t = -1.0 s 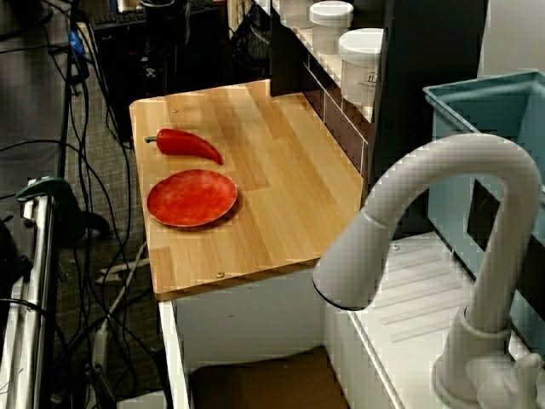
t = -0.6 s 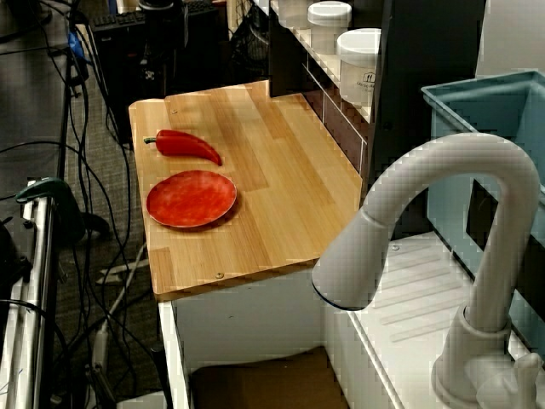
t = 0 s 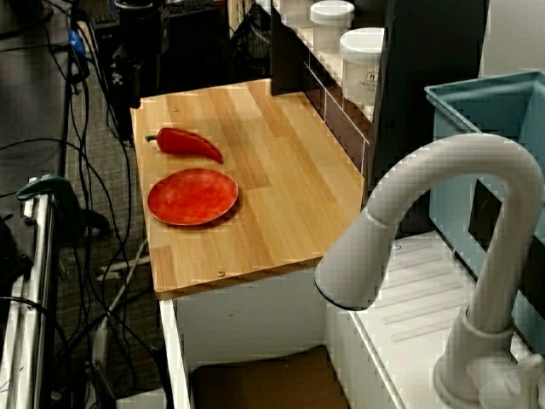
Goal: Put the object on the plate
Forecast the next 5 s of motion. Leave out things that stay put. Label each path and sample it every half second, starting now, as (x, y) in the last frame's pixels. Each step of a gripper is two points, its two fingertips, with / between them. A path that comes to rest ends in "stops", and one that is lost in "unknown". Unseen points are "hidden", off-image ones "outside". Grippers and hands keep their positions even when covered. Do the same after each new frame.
red chili pepper: (186, 144) (186, 144) (186, 144) (186, 144) (186, 144) (183, 147) (160, 121) (141, 127) (161, 157) (184, 183) (183, 188)
black robot gripper: (128, 105)/(151, 88) (139, 140)/(160, 119) (149, 142)/(169, 122) (162, 147)/(181, 126) (179, 153)/(195, 132) (181, 156)/(193, 139) (158, 131)/(171, 114) (137, 137)/(155, 118) (159, 168)/(176, 149) (181, 192)/(197, 172) (170, 185)/(189, 163)

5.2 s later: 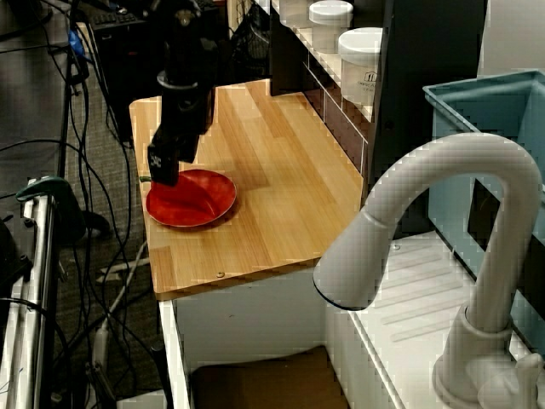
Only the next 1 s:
black robot gripper: (166, 182)/(186, 159) (153, 153)/(174, 133) (148, 141)/(169, 122)

